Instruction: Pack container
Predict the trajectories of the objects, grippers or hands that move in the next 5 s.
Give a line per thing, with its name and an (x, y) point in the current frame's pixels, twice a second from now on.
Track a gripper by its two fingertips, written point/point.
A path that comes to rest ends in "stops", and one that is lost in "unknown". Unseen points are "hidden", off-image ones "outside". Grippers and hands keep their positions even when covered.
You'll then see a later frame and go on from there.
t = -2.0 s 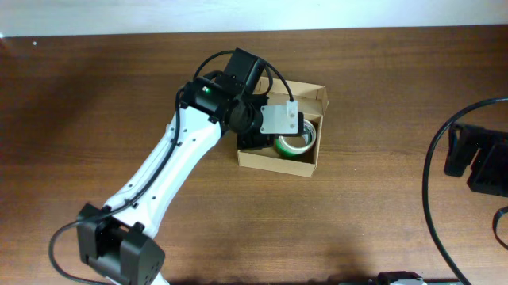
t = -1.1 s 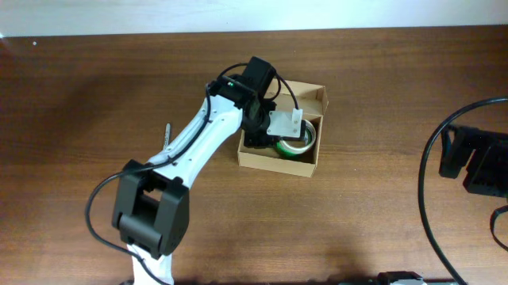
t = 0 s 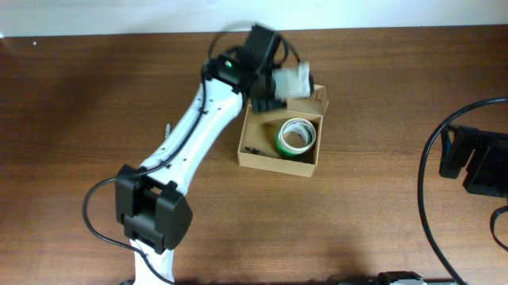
grey marker with black cap: (165, 146) (165, 146) (165, 146) (165, 146) (165, 146) (165, 146) (168, 116) (172, 80) (230, 78) hidden (278, 145)
robot's left gripper: (278, 79)/(282, 100) (159, 53)/(171, 56) (148, 107)/(161, 109) (158, 139)/(173, 142) (158, 142)/(170, 145) (159, 145)/(171, 148) (164, 145)/(165, 145) (179, 76)/(179, 77) (264, 78)/(265, 79) (285, 139)/(285, 139) (284, 144)/(284, 148)

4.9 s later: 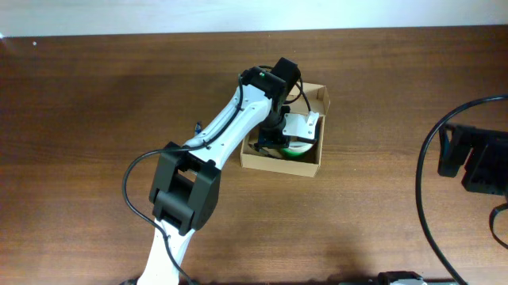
blue pen: (194, 146) (194, 146) (194, 146) (194, 146) (194, 146) (194, 146) (195, 146) (195, 140) (221, 66) (287, 131) (283, 149)
robot's left gripper: (284, 146)/(284, 146) (285, 106)/(287, 131) (203, 45)/(230, 68) (158, 111)/(186, 116) (189, 128)/(213, 135) (189, 136)/(210, 143) (198, 143)/(198, 143) (198, 134)/(198, 134) (240, 47)/(241, 48) (295, 136)/(295, 136) (292, 151)/(292, 152)
robot's right gripper: (443, 127)/outside (442, 126)/outside (441, 124)/outside (438, 121)/(506, 127) stops

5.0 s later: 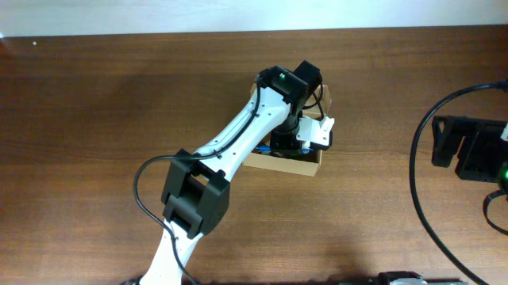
grey marker with black cap: (273, 148) (270, 146) (264, 139) (264, 139) (264, 139) (264, 139) (264, 139) (264, 139) (264, 139) (265, 139) (267, 135)
robot's left gripper: (292, 151)/(292, 152) (294, 130)/(294, 164) (287, 68)/(302, 106) (240, 29)/(274, 63) (108, 49)/(149, 49) (126, 71)/(129, 70) (175, 53)/(175, 53) (215, 63)/(215, 63) (221, 71)/(221, 71) (243, 89)/(243, 89) (265, 95)/(265, 95)
robot's right gripper: (436, 121)/(503, 125) (436, 120)/(503, 125) (417, 106)/(477, 109) (407, 102)/(462, 104) (375, 92)/(379, 92) (354, 83)/(354, 83) (362, 83)/(362, 83) (356, 94)/(356, 94) (349, 104)/(349, 104) (345, 107)/(345, 107) (345, 107)/(345, 107)

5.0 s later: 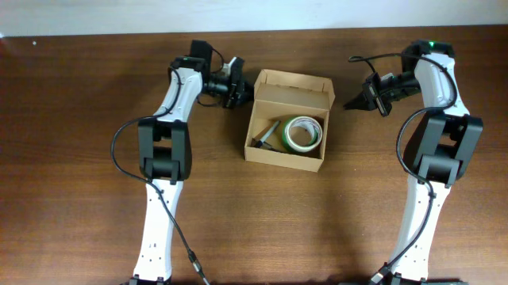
cardboard box with hinged lid: (289, 121) (289, 120) (287, 113) (284, 106) (283, 105) (284, 107) (284, 116) (284, 117) (284, 117) (284, 121) (283, 134)
robot's left gripper: (265, 95)/(265, 95) (268, 96)/(268, 96) (268, 96)/(268, 96) (271, 89)/(271, 89) (270, 95)/(271, 82) (270, 96)/(271, 81) (270, 96)/(271, 81) (272, 90)/(273, 80) (282, 71)/(283, 62) (298, 80)/(300, 71) (294, 93)/(296, 83)
robot's right gripper: (345, 107)/(345, 107) (329, 105)/(329, 105) (322, 96)/(322, 96) (314, 96)/(314, 96) (314, 102)/(314, 102) (324, 100)/(324, 100) (331, 83)/(331, 83) (332, 83)/(332, 83) (340, 84)/(340, 84) (353, 89)/(353, 89) (366, 72)/(368, 74)

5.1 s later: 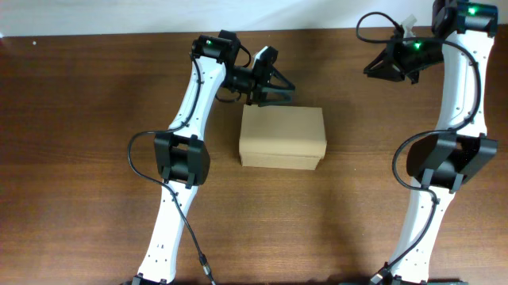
robot's left gripper: (292, 97)/(295, 88) (277, 104)/(284, 100) (236, 58)/(248, 64) (143, 36)/(167, 46) (43, 83)/(80, 92) (13, 135)/(56, 143) outside/(41, 257) outside outside outside outside/(79, 283)
robot's right gripper: (365, 72)/(366, 74) (353, 73)/(356, 75) (306, 79)/(307, 79) (277, 114)/(277, 114) (295, 144)/(295, 144) (297, 148)/(297, 148) (367, 106)/(373, 105) outside outside (492, 274)/outside (448, 237)/(506, 258)

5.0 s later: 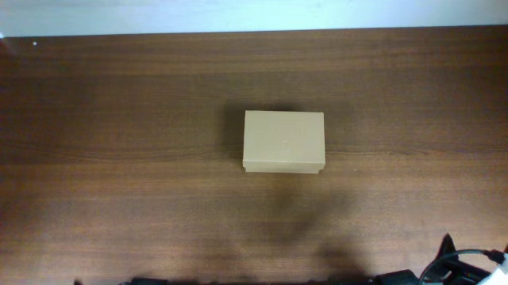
robot's left gripper: outside/(79, 283) (51, 230)/(107, 207) (67, 208)/(117, 187) (67, 208)/(117, 187) (67, 208)/(117, 187) (67, 208)/(117, 187) (67, 208)/(117, 187) (67, 208)/(117, 187) (67, 208)/(117, 187) (76, 207)/(127, 189) (119, 177)/(165, 175)
robot's right gripper: (448, 237)/(506, 258) (406, 203)/(464, 200) (396, 191)/(450, 189) (397, 191)/(451, 189) (403, 193)/(457, 193) (407, 159)/(465, 164) (386, 161)/(436, 162) (379, 164)/(426, 165) (373, 170)/(417, 170) stops

